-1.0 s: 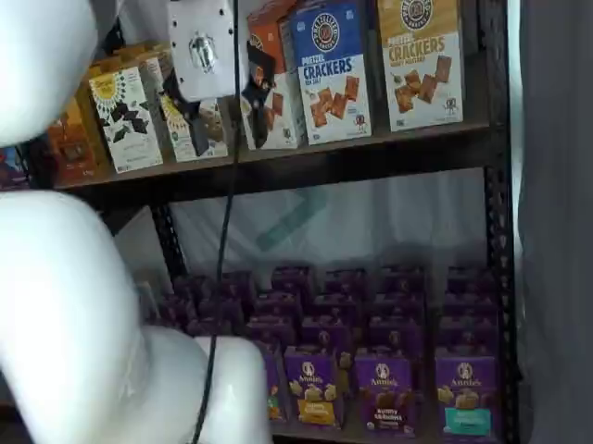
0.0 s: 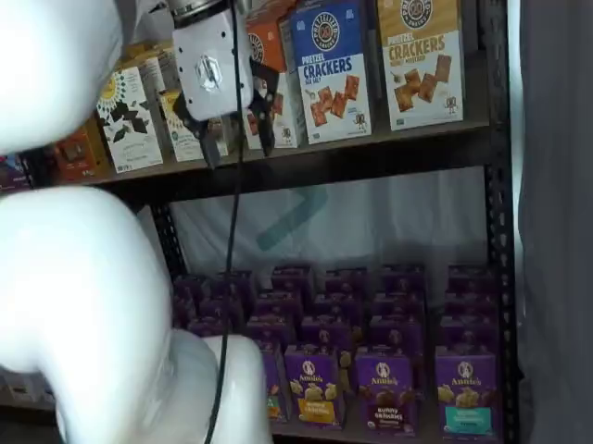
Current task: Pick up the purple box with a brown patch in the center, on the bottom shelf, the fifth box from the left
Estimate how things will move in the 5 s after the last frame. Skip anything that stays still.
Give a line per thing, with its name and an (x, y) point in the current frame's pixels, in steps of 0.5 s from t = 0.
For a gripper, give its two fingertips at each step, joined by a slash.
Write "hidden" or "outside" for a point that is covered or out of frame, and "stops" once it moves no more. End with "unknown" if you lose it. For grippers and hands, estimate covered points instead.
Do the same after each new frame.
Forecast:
gripper: (215, 158)/(266, 146) (227, 194)/(276, 186) (242, 234)/(289, 229) (252, 280)/(298, 278) (262, 320)/(306, 319) (274, 341)/(317, 340) (282, 362)/(324, 361) (291, 375)/(332, 374) (300, 380)/(339, 379) (311, 388)/(349, 385) (322, 377)/(361, 375)

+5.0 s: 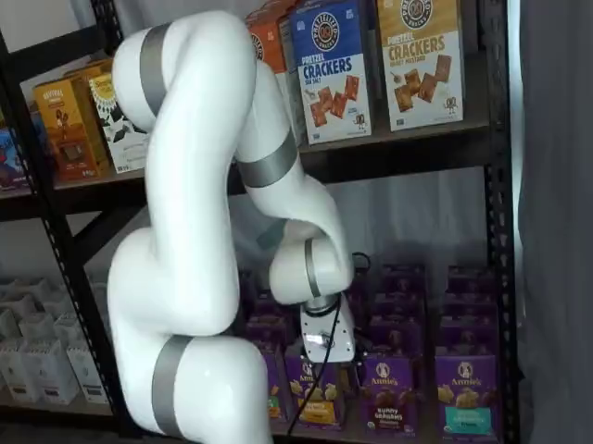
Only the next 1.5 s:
gripper: (322, 377)/(361, 375) (330, 374)/(368, 374) (333, 363)/(369, 363) (341, 357)/(377, 358)

